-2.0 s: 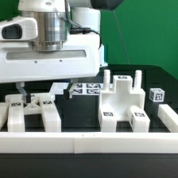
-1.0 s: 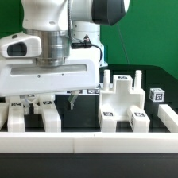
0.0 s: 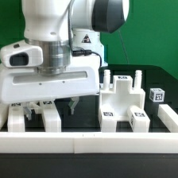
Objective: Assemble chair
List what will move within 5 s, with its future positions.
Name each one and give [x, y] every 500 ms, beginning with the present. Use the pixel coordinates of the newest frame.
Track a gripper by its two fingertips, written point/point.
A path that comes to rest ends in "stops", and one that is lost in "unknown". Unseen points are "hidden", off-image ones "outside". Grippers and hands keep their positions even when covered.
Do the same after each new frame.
white chair back with legs: [33, 112] [33, 112] [33, 112] [36, 112] [36, 109] [39, 101] [45, 92] [52, 83] [60, 74] [76, 63] [98, 66]
gripper: [35, 119]/[65, 115] [35, 123]/[65, 119] [38, 124]/[67, 120] [46, 123]/[59, 121] [44, 121]/[57, 119] [50, 108]/[64, 107] [54, 92]/[69, 91] [54, 94]/[68, 93] [78, 80]/[92, 79] [83, 69]/[98, 68] [122, 75]/[137, 75]

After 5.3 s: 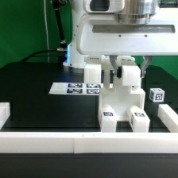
white chair back with legs: [112, 69] [115, 62] [123, 63] [127, 65] [126, 64] [124, 64] [124, 64] [124, 64] [123, 64] [125, 64] [125, 64]
gripper: [121, 76]/[136, 76] [125, 68]/[140, 68] [133, 70]/[147, 70] [136, 71]/[151, 71] [136, 71]/[151, 71] [133, 72]/[148, 72] [133, 72]/[148, 72] [134, 72]/[148, 71] [134, 71]/[148, 71] [135, 70]/[149, 70] [135, 70]/[149, 70]

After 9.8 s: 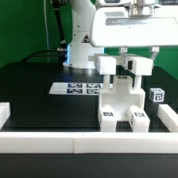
white chair back with legs: [121, 63] [123, 64] [123, 64] [124, 64] [125, 65] [125, 65] [125, 65] [124, 65] [126, 65] [126, 65] [127, 65]
gripper: [132, 69]/[146, 69] [133, 71]/[147, 71] [134, 72]/[148, 72] [134, 72]/[148, 72] [135, 72]/[150, 72] [136, 73]/[150, 73] [135, 72]/[150, 72] [135, 72]/[149, 72] [136, 72]/[151, 72] [137, 72]/[151, 72] [138, 72]/[152, 72]

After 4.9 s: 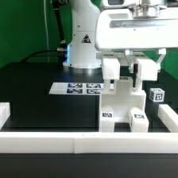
white chair back with legs: [127, 65] [127, 65] [123, 63] [123, 63] [123, 64] [125, 65] [124, 67] [122, 70] [120, 75] [117, 78] [115, 82]
white chair seat with legs: [123, 105] [123, 105] [123, 105] [123, 105] [123, 105] [123, 105] [122, 105] [121, 104] [119, 103] [117, 103] [114, 104]
gripper: [138, 72]/[152, 72] [138, 72]/[152, 72] [134, 70]/[148, 70] [134, 71]/[148, 71] [133, 71]/[147, 71] [137, 72]/[151, 72] [135, 75]/[149, 75] [133, 78]/[147, 78] [131, 83]/[144, 83] [128, 88]/[142, 88] [126, 89]/[140, 90]

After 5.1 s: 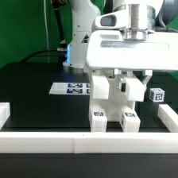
gripper: [125, 91]/[139, 92] [124, 92]/[140, 92] [117, 91]/[147, 93] [122, 78]/[153, 79] [128, 73]/[159, 73] [127, 70]/[158, 69] [130, 69]/[161, 68] [130, 67]/[160, 67] [142, 71]/[171, 71] [148, 72]/[175, 72] [155, 77]/outside

